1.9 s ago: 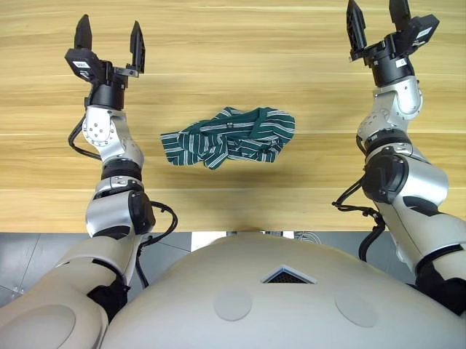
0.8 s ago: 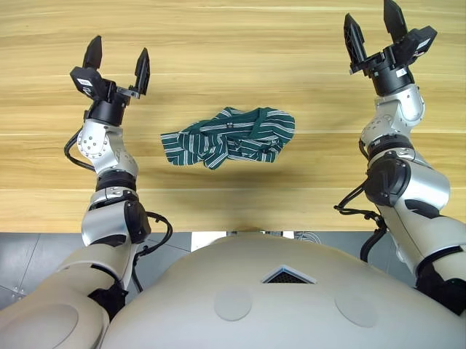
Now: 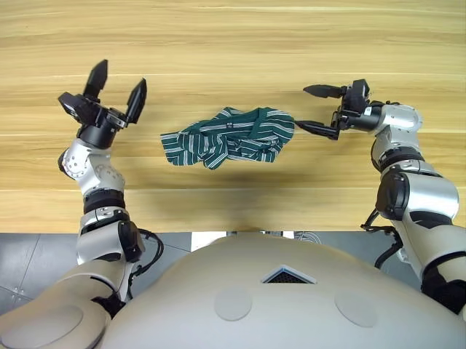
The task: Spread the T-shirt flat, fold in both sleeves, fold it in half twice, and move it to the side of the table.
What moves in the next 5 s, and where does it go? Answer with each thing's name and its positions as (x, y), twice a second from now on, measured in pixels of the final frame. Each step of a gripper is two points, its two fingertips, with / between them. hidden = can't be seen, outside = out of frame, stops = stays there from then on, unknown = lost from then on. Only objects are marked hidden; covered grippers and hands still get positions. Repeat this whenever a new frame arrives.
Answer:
green striped T-shirt: (229, 137) (229, 137) (229, 137) (230, 137) (230, 137) (230, 136) (222, 88) (229, 33) (245, 17) (250, 8) (244, 10)
left gripper: (106, 60)/(144, 79) (126, 73)/(160, 98) (140, 90)/(170, 115) (159, 116)/(181, 141) (173, 125)/(187, 140) (181, 129)/(187, 135) outside outside outside outside outside
right gripper: (294, 122)/(303, 89) (277, 129)/(285, 104) (279, 125)/(282, 113) (280, 123)/(281, 118) (280, 121)/(281, 117) (281, 120)/(282, 116) (284, 48)/(286, 46) outside outside outside outside

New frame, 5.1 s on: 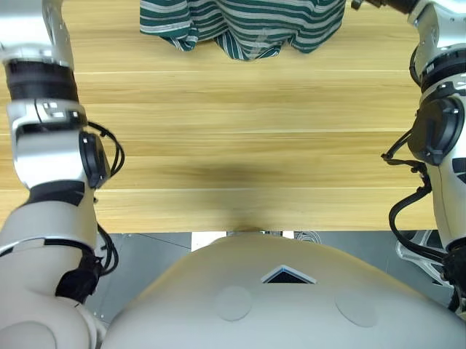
green striped T-shirt: (242, 11) (252, 101) (256, 129) (256, 129) (256, 129) (256, 130) (257, 130) (259, 129) stops
left gripper: outside (205, 174)/(205, 177) (197, 185)/(199, 201) (137, 136)/(154, 145) (160, 161)/(170, 159) (170, 146)/(180, 144) (180, 144)/(185, 143) (201, 134)/(204, 135) (223, 148)/(228, 150) (240, 157)/(252, 162) (202, 144)/(224, 157)
right gripper: outside (311, 172)/(310, 166) (316, 193)/(314, 182) (299, 140)/(298, 123) (276, 151)/(277, 138) (276, 152)/(277, 140) (276, 153)/(277, 140) (276, 153)/(277, 140) (275, 153)/(276, 141) (273, 153)/(275, 141) (304, 121)/(309, 105)

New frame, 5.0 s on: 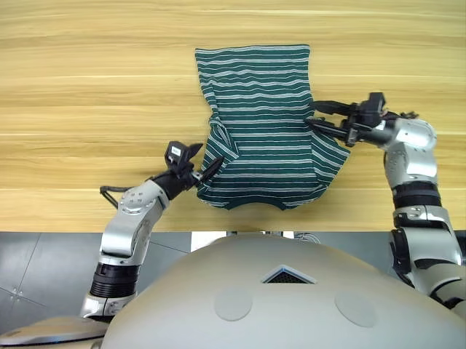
green striped T-shirt: (261, 128) (263, 127) (263, 127) (262, 127) (262, 127) (259, 125) (258, 126) (255, 128) stops
left gripper: (202, 144)/(224, 157) (213, 162)/(232, 175) (212, 163)/(231, 177) (211, 165)/(230, 179) (211, 166)/(230, 180) (215, 165)/(235, 179) (218, 165)/(238, 180) (209, 158)/(230, 174) (178, 147)/(200, 172) (159, 160)/(173, 194) (178, 171)/(180, 204)
right gripper: (304, 121)/(309, 105) (352, 159)/(363, 153) (345, 157)/(353, 153) (338, 156)/(343, 153) (327, 156)/(329, 153) (302, 158)/(304, 155) (290, 163)/(292, 158) (304, 154)/(310, 142) (331, 153)/(335, 137) (321, 181)/(321, 160) (311, 187)/(306, 166)

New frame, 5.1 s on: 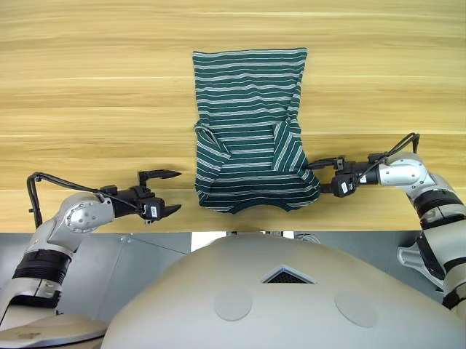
green striped T-shirt: (252, 129) (252, 129) (253, 130) (250, 128) (250, 138) (254, 146) (257, 130) (255, 120) (254, 109) stops
left gripper: (181, 173)/(181, 206) (194, 160)/(193, 190) (208, 153)/(208, 185) (215, 172)/(214, 186) (211, 191)/(210, 195) (205, 182)/(204, 187) (208, 140)/(208, 147) (206, 118)/(207, 123) (203, 95)/(206, 99) (190, 76)/(209, 88) (176, 58)/(212, 77)
right gripper: (309, 188)/(304, 167) (306, 188)/(301, 178) (301, 185)/(299, 181) (299, 179)/(297, 175) (307, 187)/(305, 183) (322, 184)/(320, 177) (322, 146)/(322, 137) (314, 124)/(320, 113) (306, 103)/(317, 89) (296, 96)/(314, 74) (287, 89)/(311, 59)

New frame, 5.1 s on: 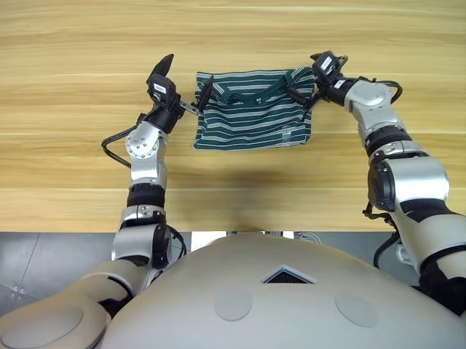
green striped T-shirt: (254, 109) (254, 109) (254, 110) (254, 110) (253, 109) (248, 113) (230, 129) (231, 128) (235, 124) (238, 120) (238, 120)
left gripper: (173, 54)/(213, 75) (213, 81)/(245, 113) (148, 63)/(194, 84) (143, 60)/(191, 80) (138, 58)/(188, 77) (134, 54)/(185, 73) (132, 50)/(184, 69) (132, 45)/(184, 65) (133, 44)/(186, 64) (136, 47)/(189, 66) (138, 49)/(191, 68)
right gripper: (285, 88)/(310, 56) (279, 87)/(301, 48) (221, 92)/(244, 56) (217, 104)/(239, 71) (213, 117)/(234, 85) (210, 136)/(227, 106) (221, 170)/(227, 136) (267, 154)/(269, 118) (262, 144)/(271, 112) (256, 106)/(275, 76) (262, 100)/(285, 72)

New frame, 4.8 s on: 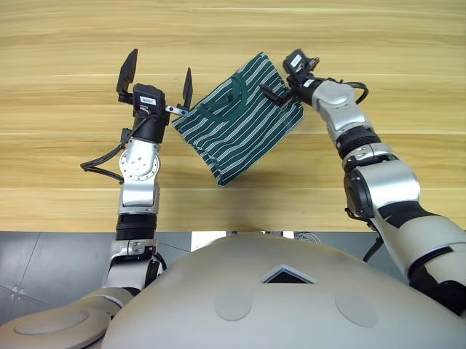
green striped T-shirt: (238, 120) (238, 120) (240, 117) (208, 121) (207, 121) (212, 124) (232, 131) (238, 133) stops
left gripper: (136, 49)/(189, 67) (141, 50)/(193, 69) (141, 53)/(194, 71) (151, 57)/(202, 76) (67, 70)/(125, 76) (69, 62)/(128, 69) (81, 57)/(139, 67) (125, 89)/(164, 106) (177, 129)/(191, 155) (219, 153)/(217, 187) (228, 155)/(224, 188)
right gripper: (260, 85)/(285, 57) (264, 124)/(285, 94) (264, 123)/(286, 92) (221, 121)/(236, 88) (214, 89)/(232, 49) (213, 158)/(217, 119) (243, 159)/(243, 118) (265, 159)/(262, 119) (283, 163)/(276, 126) (289, 167)/(280, 134) (285, 177)/(277, 151)

